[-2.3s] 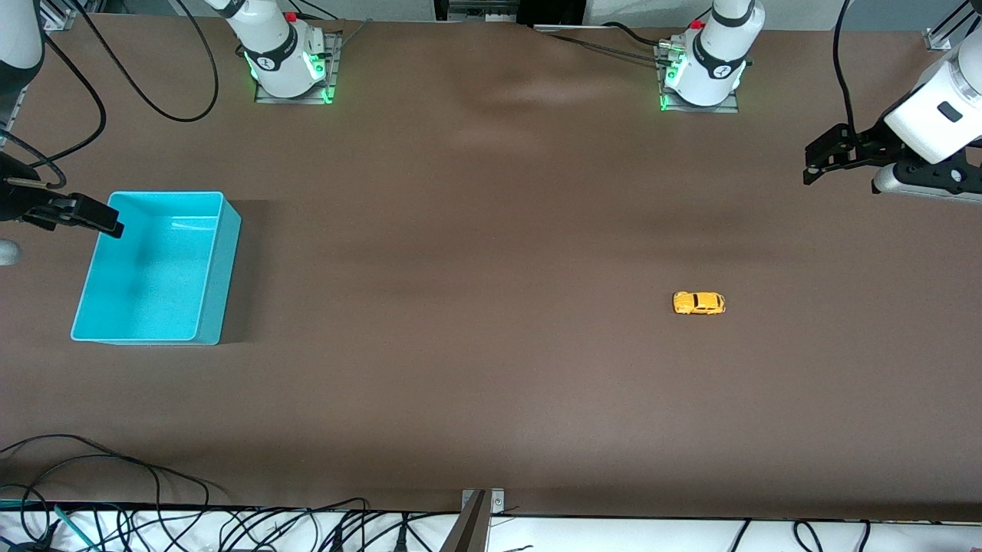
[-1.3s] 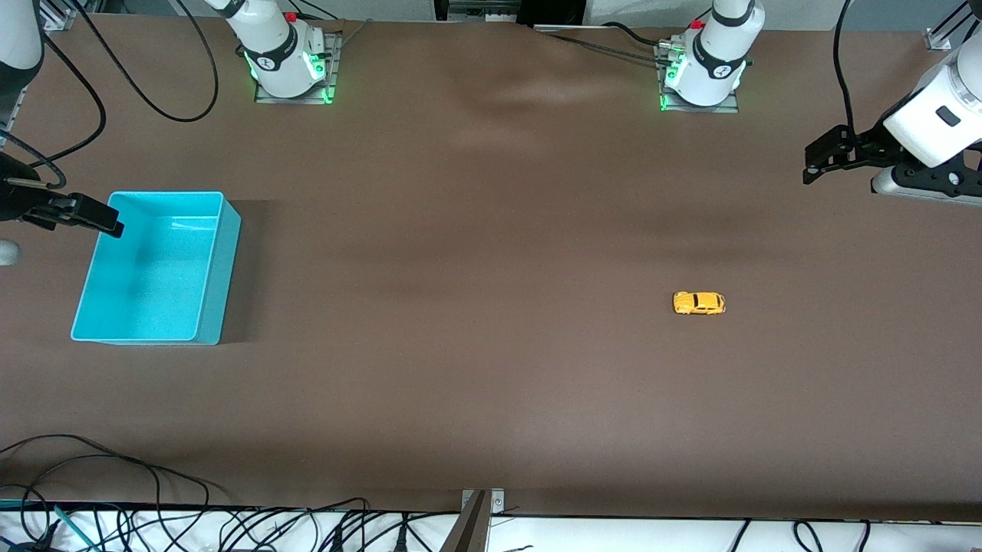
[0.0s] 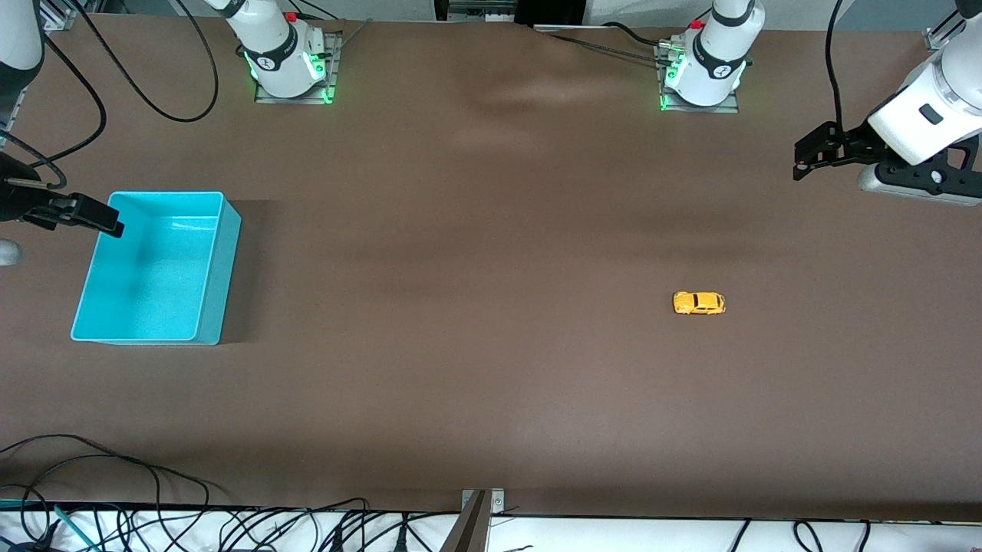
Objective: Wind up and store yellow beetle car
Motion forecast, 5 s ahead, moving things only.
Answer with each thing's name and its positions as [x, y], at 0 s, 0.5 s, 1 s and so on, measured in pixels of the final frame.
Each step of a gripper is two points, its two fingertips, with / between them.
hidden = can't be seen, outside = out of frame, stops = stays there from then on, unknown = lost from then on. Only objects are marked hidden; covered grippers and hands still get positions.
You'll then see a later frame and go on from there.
robot's left gripper: [797, 173]/[858, 184] [797, 173]/[858, 183] [797, 173]/[858, 183] [775, 184]/[831, 205] [746, 209]/[786, 244] [730, 234]/[752, 277] [715, 262]/[724, 304] [704, 274]/[709, 313] [700, 279]/[704, 317] [696, 289]/[698, 308] [697, 290]/[697, 308]

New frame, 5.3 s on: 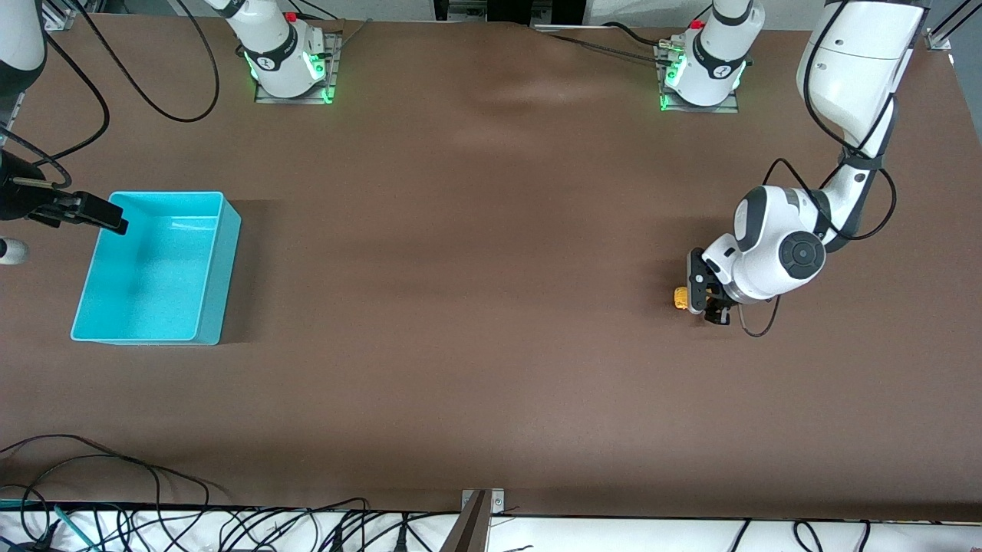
yellow beetle toy car: [700, 299] [731, 300] [761, 302] [774, 302] [775, 301] [773, 299] [685, 299] [499, 304] [317, 309] [254, 312] [255, 313]
robot's left gripper: [700, 290]/[701, 308] [754, 293]/[754, 311] [774, 294]/[775, 312] [775, 294]/[776, 312] [777, 294]/[778, 313] [784, 288]/[787, 318] [786, 287]/[789, 326] [787, 280]/[794, 322] [772, 274]/[783, 317] [776, 250]/[799, 293] [791, 223]/[834, 258]
robot's right gripper: [62, 221]/[121, 228] [62, 221]/[121, 228] [62, 221]/[121, 228] [62, 221]/[121, 228] [62, 221]/[121, 228] [62, 221]/[121, 228] [62, 221]/[121, 228] [62, 221]/[121, 228] [62, 221]/[121, 228] [66, 223]/[124, 229] [133, 255]/[183, 250]

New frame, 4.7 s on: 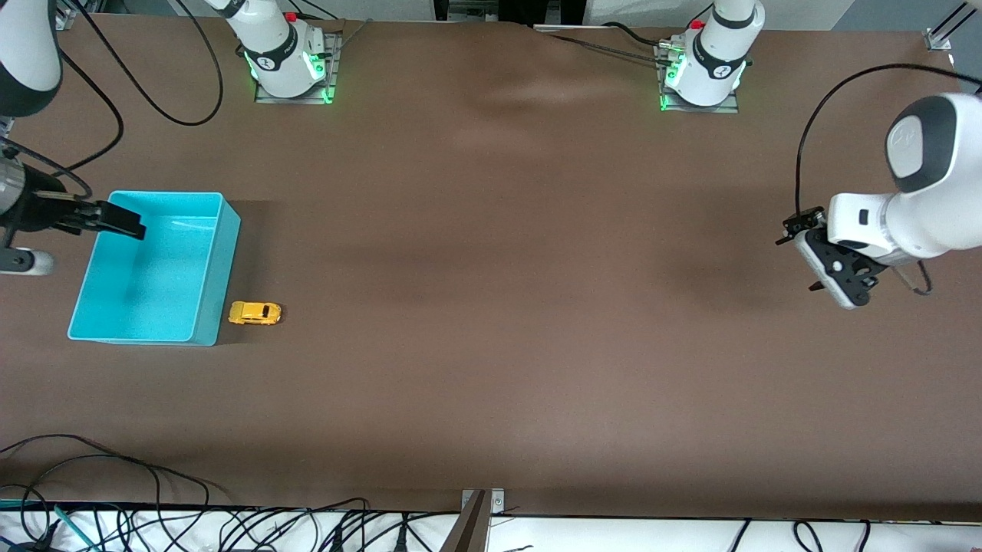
yellow beetle toy car: [255, 313] [255, 313] [255, 313] [255, 313] [255, 313] [251, 311] [235, 304] [219, 297] [202, 288] [184, 278] [176, 273]
robot's left gripper: [781, 242]/[812, 283] [787, 214]/[834, 243] [803, 189]/[858, 206] [800, 171]/[860, 178] [796, 176]/[855, 183] [789, 174]/[849, 182] [791, 173]/[851, 182] [807, 172]/[866, 185] stops
robot's right gripper: [84, 229]/[141, 233] [154, 275]/[200, 265] [206, 310]/[241, 280] [234, 326]/[254, 288] [246, 322]/[260, 285] [246, 318]/[253, 296] [251, 321]/[257, 304] [198, 301]/[206, 284] [130, 280]/[141, 264] [156, 275]/[166, 261] [162, 275]/[172, 261]

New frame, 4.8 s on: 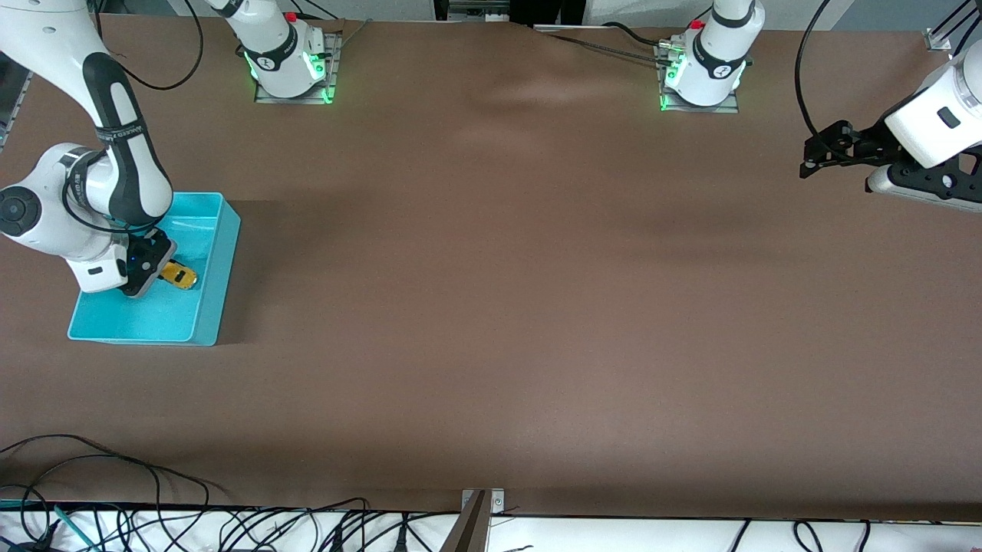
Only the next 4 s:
robot's right gripper: [159, 275]/[169, 261] [163, 275]/[173, 261] [157, 282]/[175, 257] [124, 281]/[151, 254] [74, 261]/[126, 238] [73, 238]/[130, 233] [84, 214]/[141, 216] stops

